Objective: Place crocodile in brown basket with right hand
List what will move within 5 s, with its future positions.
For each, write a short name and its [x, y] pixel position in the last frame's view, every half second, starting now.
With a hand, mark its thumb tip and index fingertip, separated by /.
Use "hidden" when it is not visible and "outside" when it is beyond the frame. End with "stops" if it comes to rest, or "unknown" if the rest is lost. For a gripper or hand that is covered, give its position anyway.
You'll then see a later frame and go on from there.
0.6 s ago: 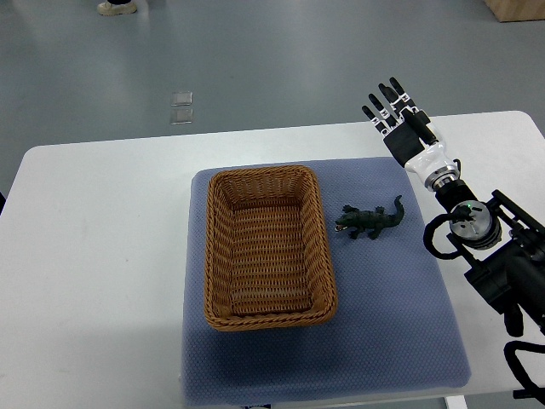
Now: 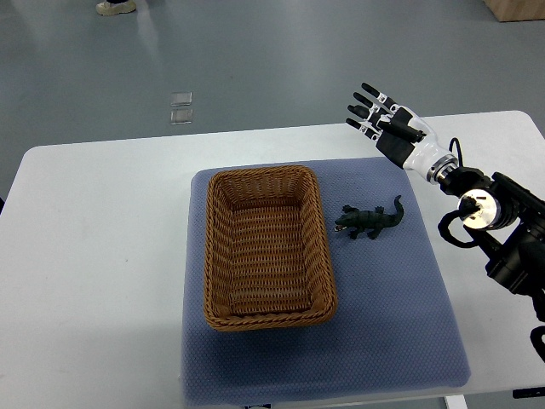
dark green toy crocodile: [370, 220] [370, 220] [370, 220] [370, 220] [370, 220] [370, 220] [370, 220] [371, 216] [372, 207] [373, 199] [350, 174]
five-fingered robot hand: [382, 124]/[364, 85] [381, 160]/[355, 120] [379, 195]/[346, 154] [392, 217]/[356, 181] [383, 224]/[349, 188] [378, 230]/[347, 192] [374, 235]/[346, 196] [373, 234]/[348, 197] [375, 224]/[354, 194] [377, 214]/[359, 191] [357, 190]/[336, 166]

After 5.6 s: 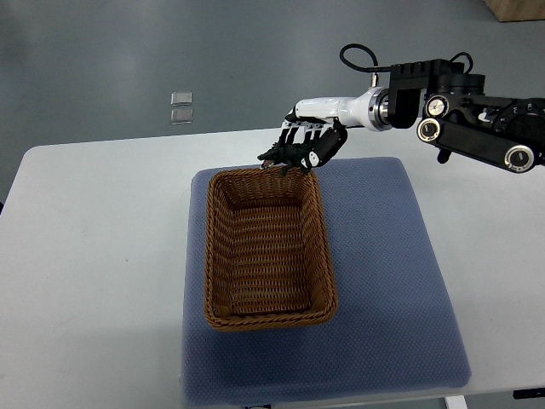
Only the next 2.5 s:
dark green toy crocodile: [293, 154] [273, 180] [254, 207] [250, 223] [255, 231] [260, 239]
five-fingered robot hand: [305, 168]/[280, 146] [285, 193]/[261, 171] [266, 219]/[241, 197] [258, 210]/[235, 180] [258, 178]/[238, 135] [258, 153]/[240, 100]

